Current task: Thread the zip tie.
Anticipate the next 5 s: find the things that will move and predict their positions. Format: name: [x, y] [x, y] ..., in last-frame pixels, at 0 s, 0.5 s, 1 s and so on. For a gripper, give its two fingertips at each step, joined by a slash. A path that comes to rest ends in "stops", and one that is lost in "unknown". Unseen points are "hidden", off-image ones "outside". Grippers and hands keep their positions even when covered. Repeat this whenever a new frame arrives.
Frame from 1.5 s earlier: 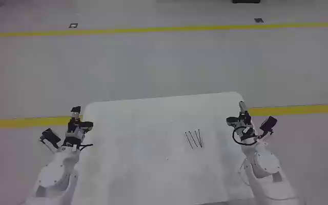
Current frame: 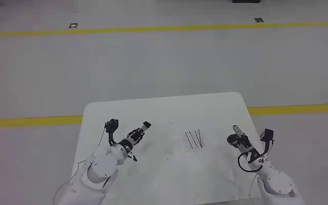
left gripper: [148, 123]/[140, 133] [163, 129]/[154, 136] [178, 135]/[168, 140] [193, 140]/[182, 143] [200, 139]/[189, 142] [200, 137]/[190, 140] [197, 138]/[187, 140] [194, 139]/[184, 140] [194, 140]/[184, 141] [194, 140]/[183, 142] [196, 143]/[185, 144]

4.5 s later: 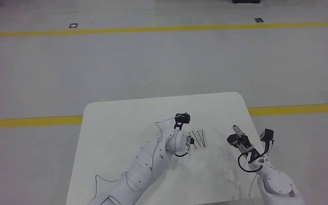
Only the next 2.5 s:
clear container of black zip ties: [195, 140] [195, 140] [197, 142] [188, 141] [178, 140] [173, 139]
left gripper: [194, 140]/[183, 142] [196, 143]/[185, 144] [195, 142]/[187, 143] [186, 141]/[178, 142] [177, 140]/[170, 141] [172, 139]/[165, 140]

